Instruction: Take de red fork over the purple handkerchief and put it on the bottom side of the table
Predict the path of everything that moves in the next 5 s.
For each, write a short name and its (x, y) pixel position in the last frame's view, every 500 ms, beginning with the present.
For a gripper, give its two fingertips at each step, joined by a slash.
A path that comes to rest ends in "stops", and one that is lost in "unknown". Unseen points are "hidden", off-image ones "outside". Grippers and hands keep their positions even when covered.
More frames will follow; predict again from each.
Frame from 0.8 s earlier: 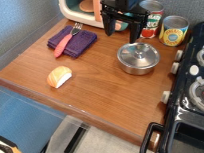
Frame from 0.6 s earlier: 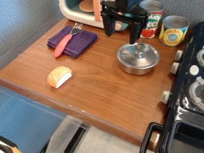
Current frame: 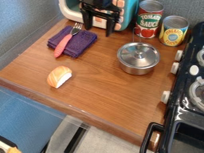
red-handled fork: (67, 40) (67, 40) (67, 40) (67, 41) (68, 40) (97, 43) (103, 63) (98, 77) (97, 83) stops
black robot gripper: (88, 30)/(108, 36) (68, 31)/(87, 36) (57, 35)/(75, 40) (60, 43)/(75, 47) (64, 42)/(73, 44) (92, 44)/(103, 47) (98, 64)/(108, 67) (92, 77)/(103, 81) (88, 79)/(105, 86) (88, 76)/(110, 86) (90, 70)/(114, 79)

